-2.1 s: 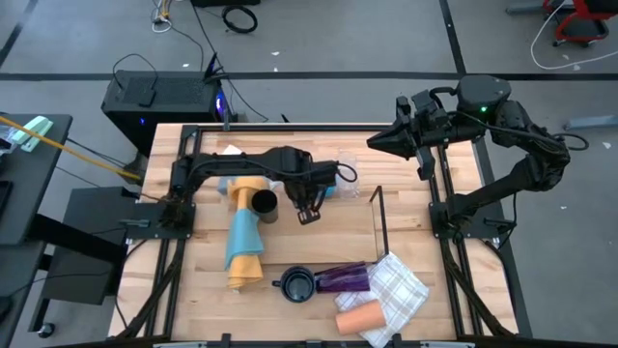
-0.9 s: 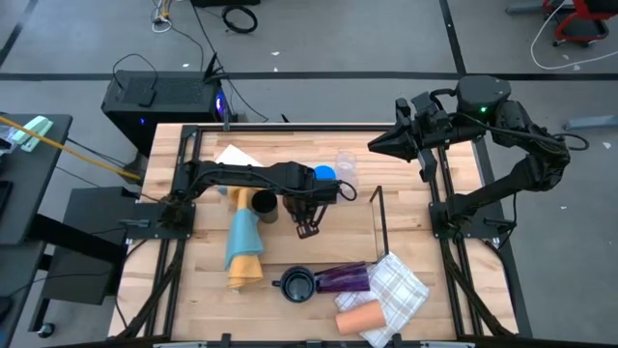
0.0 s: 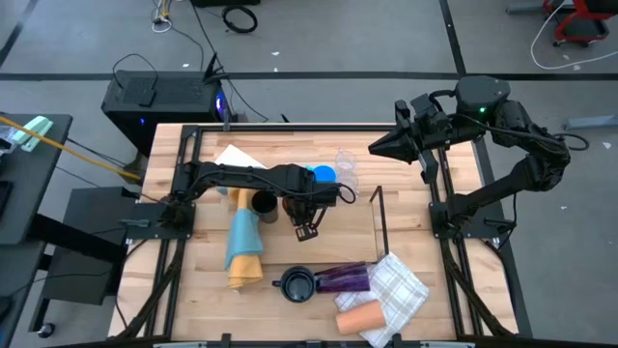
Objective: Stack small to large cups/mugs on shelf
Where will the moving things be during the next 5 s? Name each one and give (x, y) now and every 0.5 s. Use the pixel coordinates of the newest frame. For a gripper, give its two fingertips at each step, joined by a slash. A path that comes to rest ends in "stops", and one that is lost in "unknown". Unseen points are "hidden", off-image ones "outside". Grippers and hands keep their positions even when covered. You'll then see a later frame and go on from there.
robot's left gripper: (301, 217)/(302, 221) (300, 215)/(303, 224) (300, 215)/(303, 224) (300, 211)/(302, 221) (304, 203)/(307, 213) (312, 197)/(315, 206) (342, 159)/(344, 169) (340, 121)/(341, 128) (357, 138)/(356, 146) (320, 128)/(321, 132) (297, 135)/(297, 139)
robot's right gripper: (369, 153)/(368, 150) (370, 155)/(369, 152) (370, 155)/(369, 152) (370, 155)/(369, 152) (370, 156)/(369, 153) (370, 156)/(369, 153) (372, 157)/(371, 154) (374, 162)/(373, 160) (360, 156)/(360, 153) (378, 149)/(377, 146) (350, 157)/(350, 155)

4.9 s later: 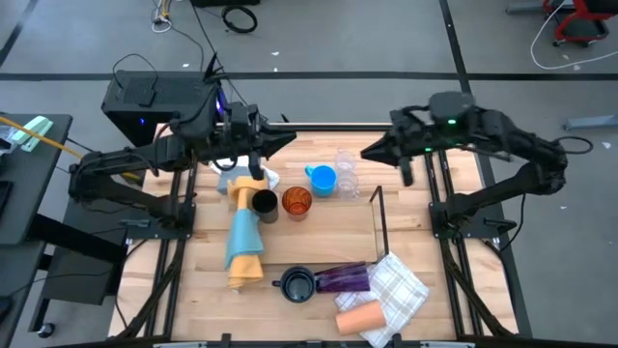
robot's left gripper: (296, 133)/(297, 136) (290, 135)/(290, 139) (279, 133)/(280, 137) stops
robot's right gripper: (359, 156)/(359, 154) (322, 164)/(322, 162) (311, 155)/(312, 153) (327, 170)/(328, 168) (326, 166)/(327, 164) (321, 169)/(323, 163) (321, 174)/(323, 165) (317, 176)/(318, 172) (317, 170)/(317, 170) (321, 161)/(321, 161) (328, 171)/(328, 171)

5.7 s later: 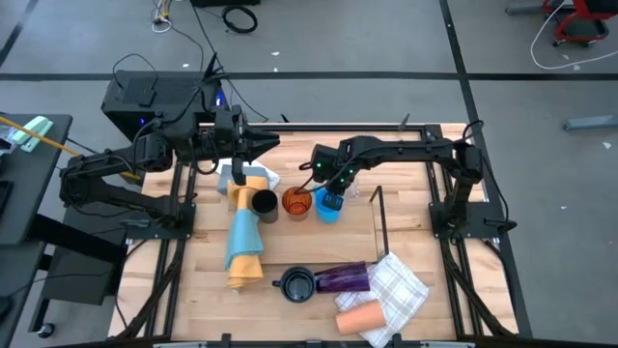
robot's right gripper: (330, 192)/(330, 192) (327, 194)/(327, 194) (327, 195)/(328, 193) (327, 198)/(328, 195) (325, 196)/(327, 192) (322, 190)/(323, 186) (333, 163)/(335, 159) (348, 148)/(351, 145) (345, 149)/(350, 142) (351, 158)/(357, 150) (349, 160)/(356, 152)

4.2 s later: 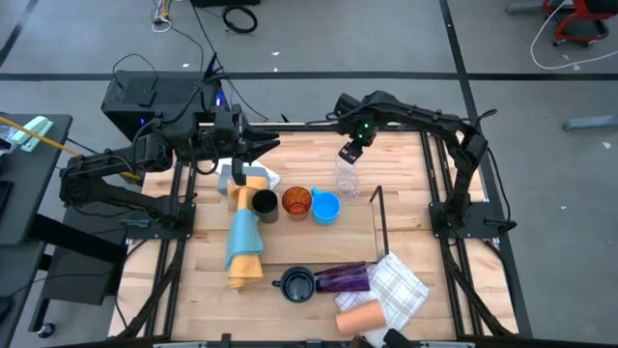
clear plastic cup: (345, 166) (345, 166) (345, 166) (345, 166) (344, 165) (342, 157) (343, 151) (346, 160) (351, 174) (353, 193) (356, 204)
robot's right gripper: (351, 156)/(358, 148) (349, 157)/(355, 150) (349, 161)/(356, 154) (348, 162)/(354, 157) (348, 159)/(349, 158) (347, 152)/(347, 152) (347, 141)/(347, 141) (351, 151)/(351, 151) (360, 157)/(360, 157) (365, 178)/(365, 178) (364, 192)/(364, 192)

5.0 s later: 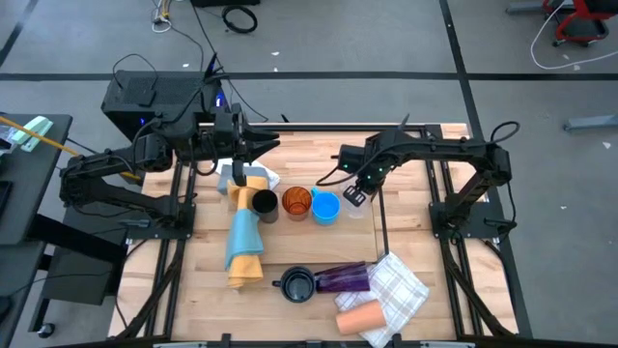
robot's right gripper: (364, 192)/(364, 192) (362, 196)/(362, 196) (359, 196)/(359, 196) (359, 195)/(359, 195) (361, 198)/(361, 198) (359, 199)/(360, 198) (355, 200)/(359, 196) (356, 199)/(360, 195) (350, 193)/(355, 188) (340, 178)/(345, 173) (325, 144)/(327, 137)

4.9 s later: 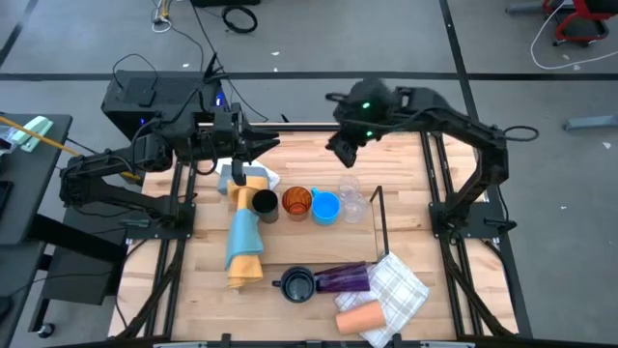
robot's left gripper: (279, 134)/(280, 140) (279, 134)/(280, 140) (279, 134)/(280, 140) (279, 134)/(280, 140) (280, 144)/(280, 150) (276, 149)/(275, 155) stops
robot's right gripper: (326, 149)/(329, 143) (328, 159)/(329, 151) (327, 157)/(329, 149) (326, 145)/(329, 138) (325, 131)/(329, 126) (325, 127)/(330, 122) (324, 123)/(328, 119) (324, 123)/(328, 119) (321, 125)/(326, 120) (326, 125)/(330, 121) (327, 132)/(331, 127)

